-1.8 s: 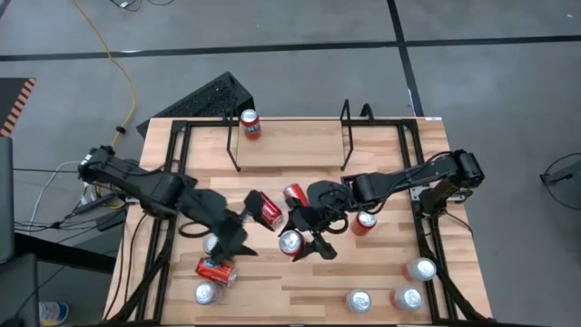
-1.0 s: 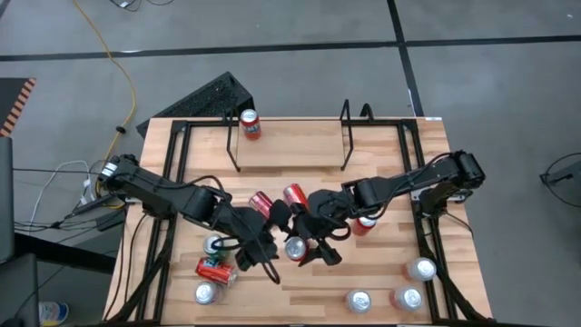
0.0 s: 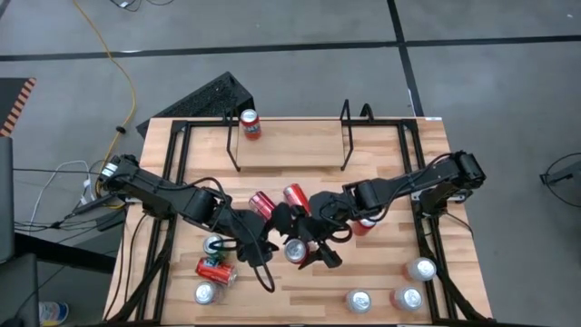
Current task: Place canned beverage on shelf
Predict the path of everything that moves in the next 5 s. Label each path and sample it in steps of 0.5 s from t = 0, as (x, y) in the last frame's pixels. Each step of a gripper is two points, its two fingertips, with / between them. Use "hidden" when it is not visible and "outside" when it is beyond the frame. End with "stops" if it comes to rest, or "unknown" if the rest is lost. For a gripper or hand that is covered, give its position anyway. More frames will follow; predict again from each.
orange Fanta can: (296, 252) (298, 252) (297, 254) (295, 263) (289, 249) (283, 235) (279, 227) (281, 234) stops
robot's left gripper: (297, 232)/(280, 246) (298, 252)/(279, 270) (295, 237)/(281, 261) (274, 211)/(266, 238) (275, 209)/(267, 234) (274, 214)/(265, 239) (275, 208)/(268, 234) (280, 221)/(267, 244) (282, 235)/(265, 254) (287, 224)/(275, 247) (287, 224)/(276, 247)
robot's right gripper: (298, 268)/(287, 250) (300, 268)/(288, 249) (300, 274)/(286, 256) (299, 285)/(283, 265) (279, 255)/(269, 231) (275, 243)/(267, 220) (274, 242)/(266, 218) (283, 255)/(268, 232) (291, 262)/(272, 243) (279, 251)/(265, 230) (277, 251)/(264, 230)

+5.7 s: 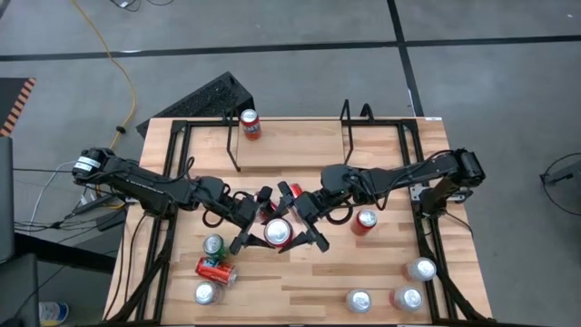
orange Fanta can: (279, 233) (281, 230) (281, 228) (282, 229) (287, 214) (289, 203) (290, 196) (292, 194) (296, 198) (297, 204) (294, 213)
robot's left gripper: (287, 225)/(278, 244) (287, 224)/(278, 244) (287, 223)/(279, 242) (287, 223)/(279, 242) (288, 210)/(284, 229) (285, 198)/(286, 216) (282, 191)/(285, 210) (284, 188)/(287, 206) (284, 188)/(287, 206) (285, 191)/(285, 213) (286, 205)/(277, 225)
robot's right gripper: (279, 252)/(265, 231) (280, 246)/(267, 226) (281, 245)/(268, 223) (283, 250)/(268, 223) (291, 225)/(285, 198) (294, 211)/(294, 184) (296, 209)/(295, 182) (291, 207)/(291, 180) (294, 204)/(294, 184) (296, 213)/(294, 193) (293, 223)/(287, 202)

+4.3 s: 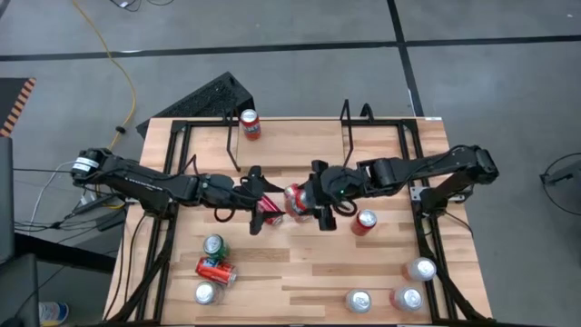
orange Fanta can: (299, 201) (295, 210) (293, 218) (289, 224) (289, 224) (290, 198) (269, 195) (262, 197) stops
robot's left gripper: (285, 191)/(286, 211) (286, 199)/(281, 220) (287, 212)/(276, 230) (291, 222)/(278, 237) (292, 222)/(281, 236) (292, 188)/(289, 206) (274, 191)/(267, 214) (263, 189)/(258, 209) stops
robot's right gripper: (298, 211)/(297, 192) (294, 218)/(289, 198) (292, 226)/(285, 205) (289, 232)/(281, 213) (288, 233)/(279, 205) (308, 210)/(311, 182) (293, 224)/(295, 195) (272, 219)/(276, 192) (269, 222)/(270, 194) (267, 217)/(269, 189) (267, 214)/(268, 187)

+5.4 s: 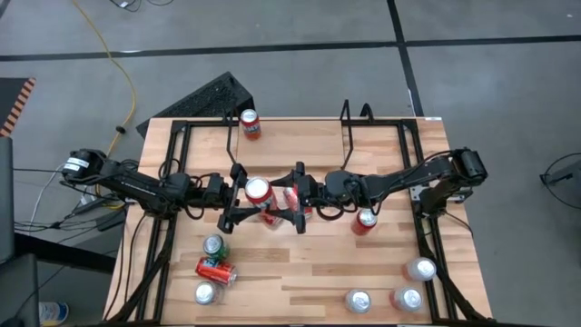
orange Fanta can: (261, 193) (261, 194) (262, 195) (263, 193) (263, 194) (263, 195) (264, 196) (265, 199) (266, 202) stops
robot's left gripper: (265, 189)/(261, 210) (266, 189)/(262, 210) (266, 191)/(262, 212) (267, 189)/(263, 209) (267, 189)/(263, 209) (269, 187)/(267, 209) (259, 188)/(257, 209) (245, 182)/(244, 205) (257, 189)/(253, 213) (267, 191)/(261, 216) (267, 196)/(260, 219)
robot's right gripper: (266, 210)/(268, 185) (267, 208)/(267, 188) (265, 216)/(264, 194) (264, 213)/(265, 188) (264, 207)/(265, 191) (265, 208)/(267, 192) (268, 211)/(269, 195) (270, 215)/(271, 199) stops

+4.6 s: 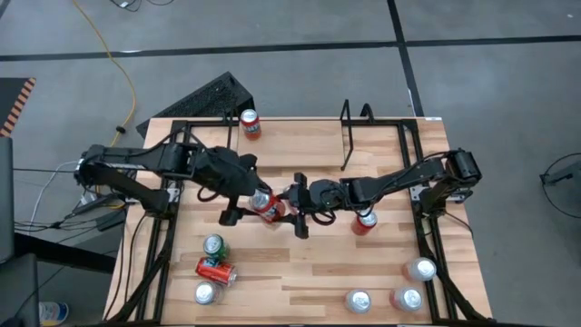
orange Fanta can: (267, 205) (268, 207) (268, 208) (261, 187) (252, 163) (249, 148) (251, 143) stops
robot's left gripper: (266, 191)/(259, 215) (269, 197)/(262, 220) (269, 199)/(262, 218) (263, 194)/(257, 214) (255, 160)/(252, 179) (246, 132)/(246, 150) stops

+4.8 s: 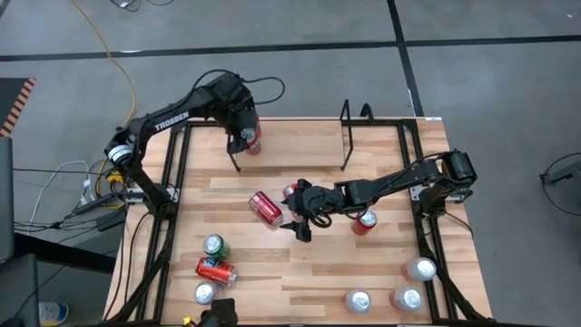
robot's left gripper: (249, 132)/(250, 147) (248, 131)/(249, 146) (247, 128)/(249, 144) (247, 127)/(248, 145) (241, 121)/(245, 142) (196, 128)/(197, 153) (183, 126)/(184, 150) (191, 134)/(192, 159) stops
robot's right gripper: (280, 226)/(282, 205) (280, 225)/(281, 205) (280, 226)/(281, 205) (280, 226)/(281, 205) (269, 192)/(275, 176) (250, 174)/(250, 173) (241, 162)/(241, 162) (246, 153)/(246, 153) (250, 148)/(250, 148) (253, 145)/(253, 145) (265, 120)/(265, 120)

